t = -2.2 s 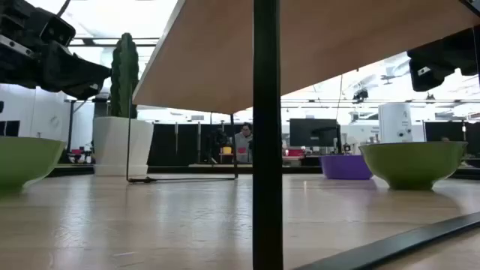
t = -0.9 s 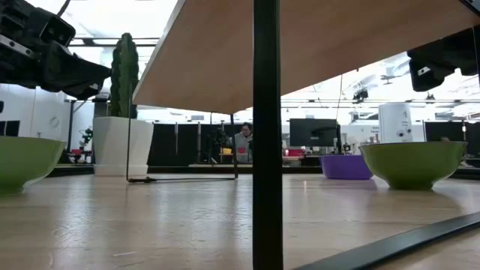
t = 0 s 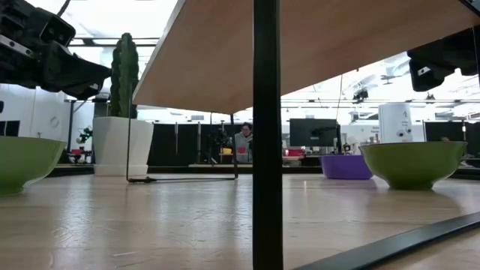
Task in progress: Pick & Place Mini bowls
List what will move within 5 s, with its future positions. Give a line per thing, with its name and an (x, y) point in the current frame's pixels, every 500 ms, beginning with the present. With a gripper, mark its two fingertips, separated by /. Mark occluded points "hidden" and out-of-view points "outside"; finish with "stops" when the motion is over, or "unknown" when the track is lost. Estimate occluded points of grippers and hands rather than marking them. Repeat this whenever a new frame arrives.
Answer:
right gripper: (391, 43)/(390, 48) (391, 43)/(390, 48) (391, 43)/(390, 48) (392, 42)/(390, 46) (395, 37)/(392, 42) (391, 48)/(390, 52) (368, 59)/(366, 61) (356, 104)/(352, 102) (349, 139)/(344, 134) (346, 161)/(340, 156) (342, 156)/(338, 152)

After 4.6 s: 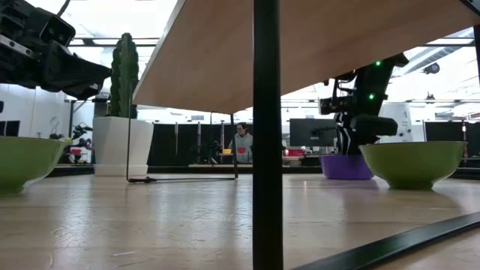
small purple bowl: (347, 167) (347, 167) (347, 159) (346, 147) (340, 124) (325, 86) hidden hidden hidden hidden hidden
right gripper: (346, 165)/(339, 160) (341, 153)/(337, 150) (341, 145)/(339, 143) (344, 140)/(342, 137) (342, 122)/(341, 119) (326, 66)/(325, 63) (319, 28)/(317, 26) (319, 11)/(317, 9) outside outside outside

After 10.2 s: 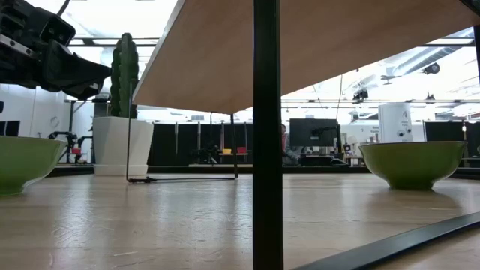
small purple bowl: hidden (474, 79) (435, 55) hidden hidden hidden hidden hidden hidden hidden hidden

